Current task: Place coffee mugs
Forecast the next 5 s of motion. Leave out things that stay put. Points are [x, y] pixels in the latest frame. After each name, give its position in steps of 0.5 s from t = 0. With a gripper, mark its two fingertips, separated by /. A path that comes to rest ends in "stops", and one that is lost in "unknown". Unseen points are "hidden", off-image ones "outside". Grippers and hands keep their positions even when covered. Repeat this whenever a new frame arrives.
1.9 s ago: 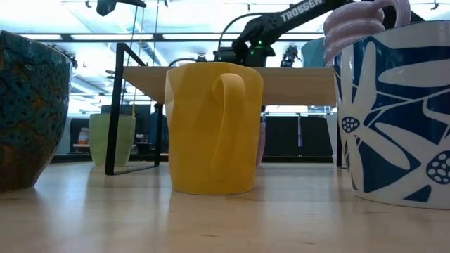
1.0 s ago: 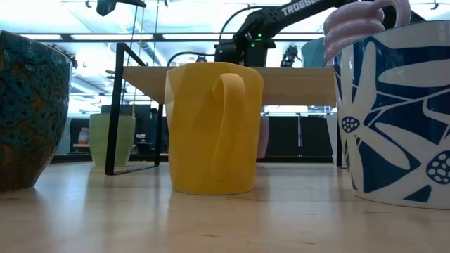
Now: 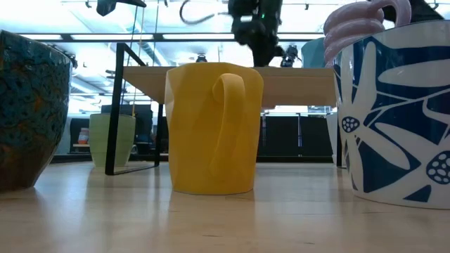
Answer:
mauve mug: [261, 87] [264, 67] [262, 53] [267, 57] stops
robot's left gripper: [148, 5]/outside [148, 5]/outside [148, 5]/outside [148, 4]/outside [148, 4]/outside [148, 4]/outside [148, 4]/outside [148, 4]/outside [148, 4]/outside [148, 4]/outside [160, 2]/outside
robot's right gripper: [257, 76]/[257, 76] [254, 55]/[254, 55] [251, 43]/[251, 44] [256, 52]/[257, 54] [256, 50]/[262, 56] [262, 24]/[269, 37] [251, 41]/[254, 48] [255, 46]/[255, 52] [262, 58]/[260, 63] [273, 59]/[270, 64] [275, 51]/[273, 56]

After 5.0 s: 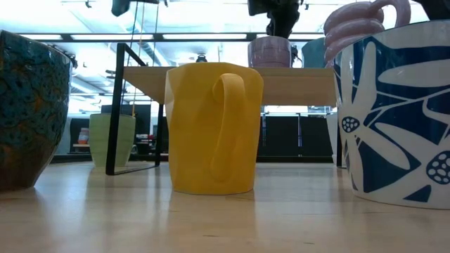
mauve mug: [270, 57] [270, 57] [270, 57] [270, 57] [274, 56] [278, 56] stops
robot's left gripper: [160, 2]/outside [201, 27]/[204, 16] [233, 62]/[234, 54] [240, 80]/[243, 71] [256, 86]/[260, 76] [263, 78]/[268, 67] [249, 67]/[253, 54] [209, 94]/[217, 83] [203, 113]/[211, 106] [201, 124]/[206, 122] [205, 123]/[206, 123]
robot's right gripper: [275, 51]/[273, 56] [276, 20]/[276, 26] outside outside outside outside outside outside stops

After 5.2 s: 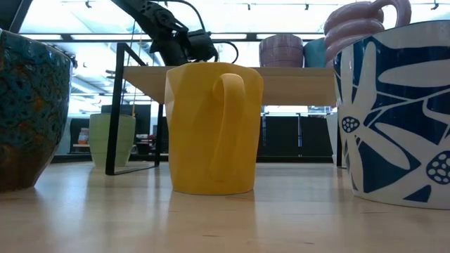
dark green mug: hidden hidden [221, 59] [230, 45] [231, 51] [236, 52] stops
robot's left gripper: [204, 122]/[204, 122] [212, 86]/[212, 86] [223, 43]/[223, 43] [229, 28]/[229, 27] [231, 38]/[231, 37] [236, 36]/[234, 32] [241, 31]/[241, 23] [221, 33]/[223, 25] [212, 35]/[212, 28] [205, 48]/[206, 42] [209, 59]/[211, 52]
robot's right gripper: outside outside outside outside outside outside outside outside [266, 21]/[267, 28] [259, 25]/[259, 33] [260, 52]/[259, 59]

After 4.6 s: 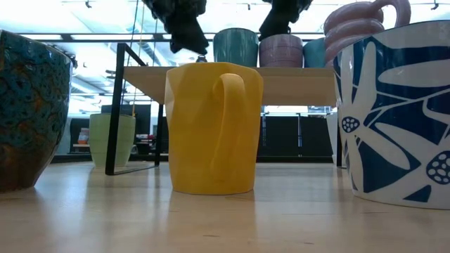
light green mug: [112, 141] [112, 141] [112, 141] [112, 141] [112, 141] [112, 141] [112, 141] [112, 141] [114, 134] [131, 108] [158, 70]
robot's left gripper: [207, 52]/[208, 45] [212, 55]/[213, 48] [217, 49]/[218, 42] [214, 41]/[215, 33] [172, 35]/[172, 27] [137, 60]/[136, 54] [119, 101]/[117, 98] [114, 121]/[112, 119] [114, 120]/[114, 120] [125, 85]/[125, 85] [153, 48]/[153, 48]
robot's right gripper: [259, 29]/[258, 37] [258, 55]/[258, 62] [252, 60]/[252, 66] [252, 59]/[253, 64] [263, 38]/[265, 44] [264, 32]/[266, 38] [263, 29]/[265, 36] stops

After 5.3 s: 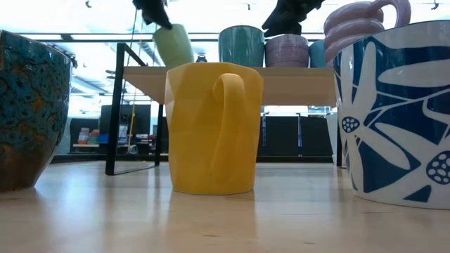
light green mug: [174, 48] [186, 39] [186, 51] [186, 57] stops
robot's left gripper: [172, 29]/[172, 29] [182, 17]/[182, 17] [182, 32]/[182, 32] [181, 40]/[181, 40] [182, 42]/[181, 39] [186, 29]/[183, 22] outside outside [18, 21]/[33, 1] [29, 54]/[52, 37] outside/[33, 90]
robot's right gripper: [262, 28]/[263, 34] [262, 29]/[264, 35] [261, 28]/[263, 35] [261, 28]/[263, 34] [261, 28]/[263, 34] [261, 27]/[263, 34] [261, 26]/[263, 33] [259, 20]/[260, 28] [258, 11]/[258, 20] stops

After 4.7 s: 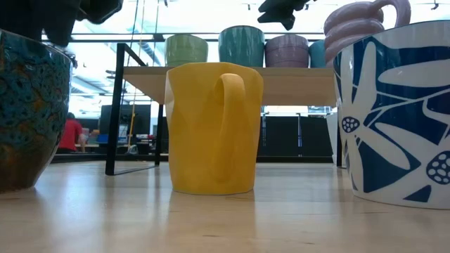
mottled teal and brown mug: [21, 109] [11, 103] [7, 60] [8, 1] hidden [179, 10] [170, 26] [169, 29] [166, 31] [170, 31] [174, 32]
robot's left gripper: [29, 67]/[54, 51] outside outside outside outside outside [173, 14]/[173, 12] [172, 20]/[172, 18] [169, 33]/[171, 24] [180, 26]/[186, 13] outside
robot's right gripper: [258, 10]/[257, 19] [258, 10]/[257, 19] [258, 9]/[257, 18] [257, 8]/[256, 16] [267, 5]/[268, 11] [280, 3]/[280, 9] stops

